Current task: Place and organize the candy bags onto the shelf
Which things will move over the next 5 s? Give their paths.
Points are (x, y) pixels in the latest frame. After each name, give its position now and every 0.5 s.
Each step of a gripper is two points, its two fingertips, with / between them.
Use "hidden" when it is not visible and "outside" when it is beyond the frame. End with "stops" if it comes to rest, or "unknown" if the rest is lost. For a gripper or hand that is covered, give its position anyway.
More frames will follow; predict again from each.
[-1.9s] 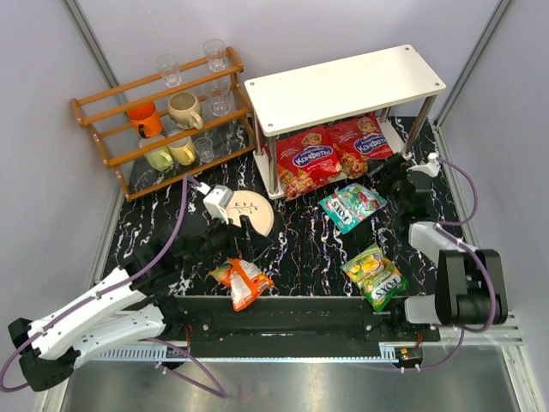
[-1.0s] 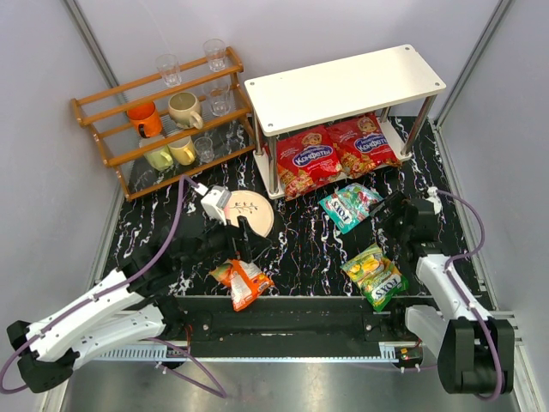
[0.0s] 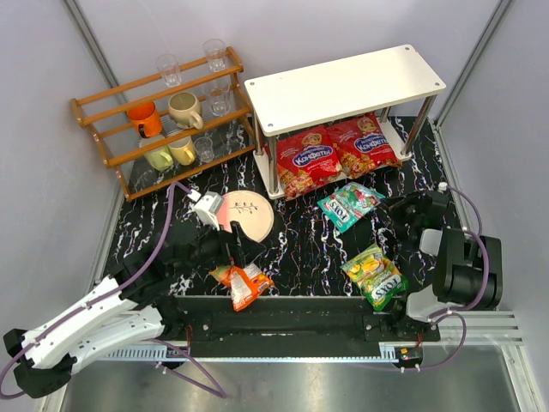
teal candy bag: (350, 206) (368, 220) (366, 220) (366, 220) (366, 220) (368, 218) (374, 201) (410, 140) (420, 96) (397, 71) (391, 67)
robot's right gripper: (382, 201)/(382, 201) (384, 209)/(384, 209) (355, 240)/(355, 240) (370, 215)/(390, 233) (390, 203)/(403, 217) (381, 213)/(392, 227) (384, 211)/(384, 211) (438, 139)/(438, 139) (445, 88)/(445, 88) (415, 61)/(415, 61) (411, 70)/(411, 70)

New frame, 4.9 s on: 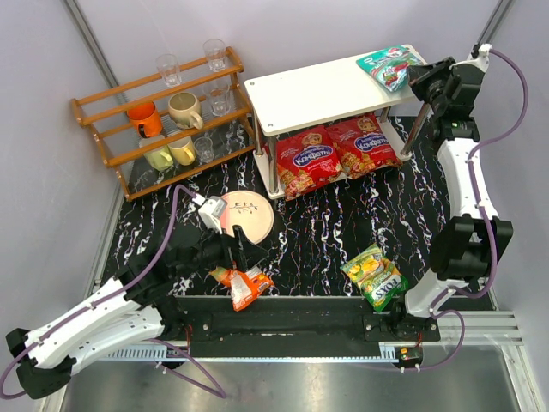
green and yellow candy bag: (374, 276) (374, 276) (374, 276) (374, 276) (373, 276) (356, 263) (334, 259) (328, 256) stops
robot's left gripper: (247, 245)/(268, 252) (247, 245)/(268, 252) (245, 245)/(266, 252) (250, 255)/(271, 261) (254, 255)/(274, 261) (253, 255)/(273, 261) (252, 256)/(272, 262) (258, 255)/(278, 262) (294, 237)/(294, 237) (304, 234)/(304, 234) (304, 245)/(304, 245)
robot's right gripper: (409, 69)/(409, 69) (406, 63)/(421, 81) (392, 143)/(409, 161) (367, 231)/(386, 251) (358, 247)/(378, 266) (330, 240)/(352, 257) (298, 245)/(320, 251) (321, 243)/(338, 248) (348, 271)/(348, 271) (355, 274)/(355, 275) (354, 265)/(356, 266)

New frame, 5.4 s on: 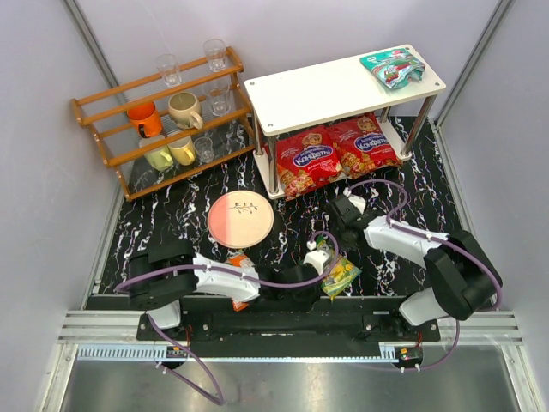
green and yellow candy bag: (333, 268) (331, 268) (330, 268) (329, 269) (335, 263) (359, 204) (364, 129) (363, 73) (347, 80) stops
robot's left gripper: (319, 296)/(319, 296) (311, 274)/(311, 274) (312, 253)/(312, 253) (318, 260)/(318, 260) (316, 261)/(316, 261) (295, 231)/(295, 231) (282, 244)/(282, 244) (277, 245)/(277, 245) stops
robot's right gripper: (334, 246)/(334, 246) (340, 229)/(363, 242) (338, 262)/(361, 278) (332, 273)/(351, 291) (336, 273)/(337, 274) (366, 216)/(367, 217) (368, 109)/(369, 109) (367, 85)/(368, 86) (346, 76)/(357, 88) (358, 66)/(378, 83) (360, 44)/(360, 44)

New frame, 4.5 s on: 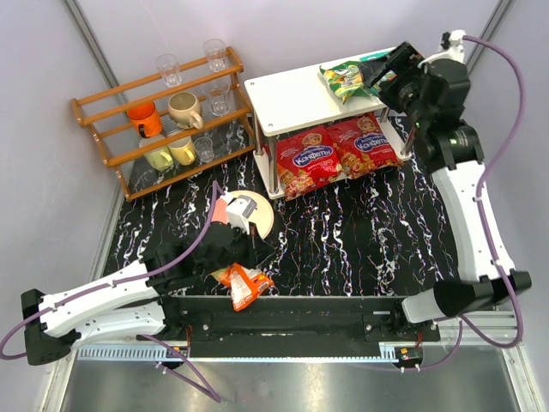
robot's right gripper: (361, 65)/(381, 82) (356, 50)/(356, 50) (343, 81)/(343, 81) (343, 76)/(343, 76) (337, 69)/(337, 69) (387, 11)/(387, 11) (393, 49)/(393, 49) (393, 57)/(393, 57) (396, 57)/(396, 57) (391, 51)/(391, 51) (386, 62)/(386, 62)

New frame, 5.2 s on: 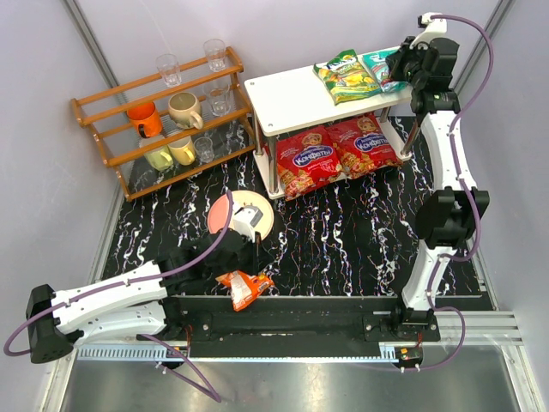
orange candy bag: (242, 282) (242, 282) (242, 282) (242, 282) (242, 281) (243, 281) (291, 272) (326, 270) (324, 272) (289, 278) (288, 277)
robot's left gripper: (273, 258)/(273, 258) (273, 257)/(273, 257) (270, 252)/(270, 252) (235, 233)/(254, 237) (221, 235)/(243, 236) (217, 235)/(239, 236) (217, 236)/(239, 237) (221, 236)/(242, 237) (223, 238)/(244, 239) (224, 238)/(245, 240) (240, 245)/(260, 247)
robot's right gripper: (386, 61)/(386, 61) (386, 55)/(386, 55) (384, 36)/(395, 37) (291, 206)/(314, 203) (251, 300)/(274, 301) (257, 296)/(257, 296) (283, 259)/(283, 259) (336, 270)/(336, 270) (327, 269)/(327, 269) (302, 251)/(321, 253) (310, 274)/(332, 280)

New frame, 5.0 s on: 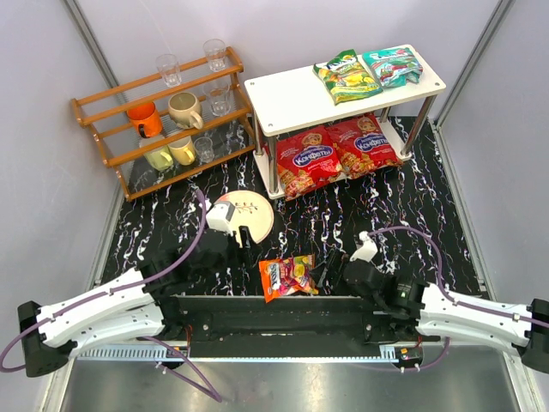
orange candy bag: (288, 277) (288, 277) (292, 250) (297, 153) (289, 70) (307, 77) (315, 80) (305, 81) (301, 84) stops
robot's left gripper: (240, 245)/(261, 247) (241, 245)/(261, 247) (238, 244)/(257, 246) (232, 244)/(252, 247) (222, 245)/(241, 247) stops
robot's right gripper: (309, 274)/(331, 280) (296, 274)/(311, 281) (299, 249)/(299, 249) (311, 148)/(311, 148) (290, 83)/(290, 83) (303, 87)/(303, 87) (311, 90)/(311, 90) (311, 87)/(311, 87) (302, 93)/(302, 93) (292, 79)/(313, 100) (309, 97)/(334, 113)

